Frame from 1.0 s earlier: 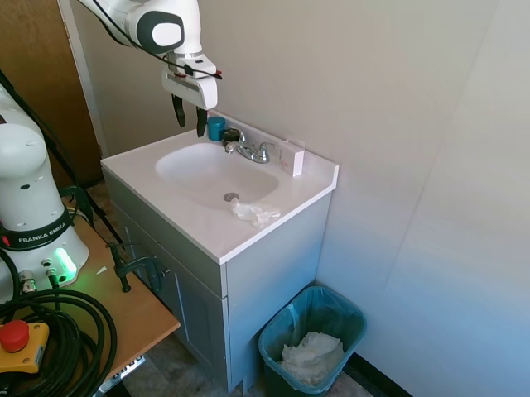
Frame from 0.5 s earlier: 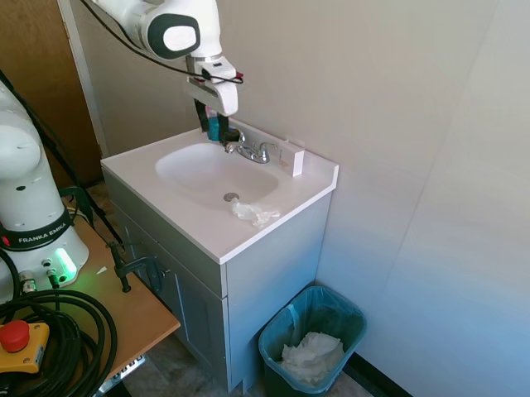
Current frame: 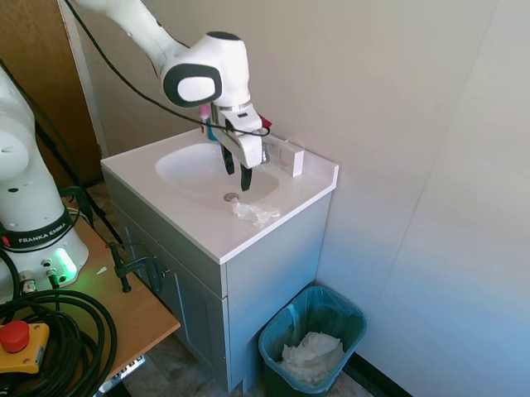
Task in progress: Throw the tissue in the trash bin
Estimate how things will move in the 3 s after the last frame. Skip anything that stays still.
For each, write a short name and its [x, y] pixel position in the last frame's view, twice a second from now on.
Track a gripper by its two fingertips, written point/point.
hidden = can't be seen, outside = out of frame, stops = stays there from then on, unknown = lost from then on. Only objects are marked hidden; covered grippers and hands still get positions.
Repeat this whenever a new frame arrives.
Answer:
crumpled white tissue: [254, 213] [260, 215] [259, 211] [258, 206] [259, 201] [291, 192] [321, 203]
white robot gripper with black fingers: [231, 174]/[245, 190] [243, 193]/[257, 210] [245, 197]/[255, 211] [247, 195]/[253, 204] [250, 192]/[253, 194] [282, 183]/[285, 186] [313, 194]/[316, 197]

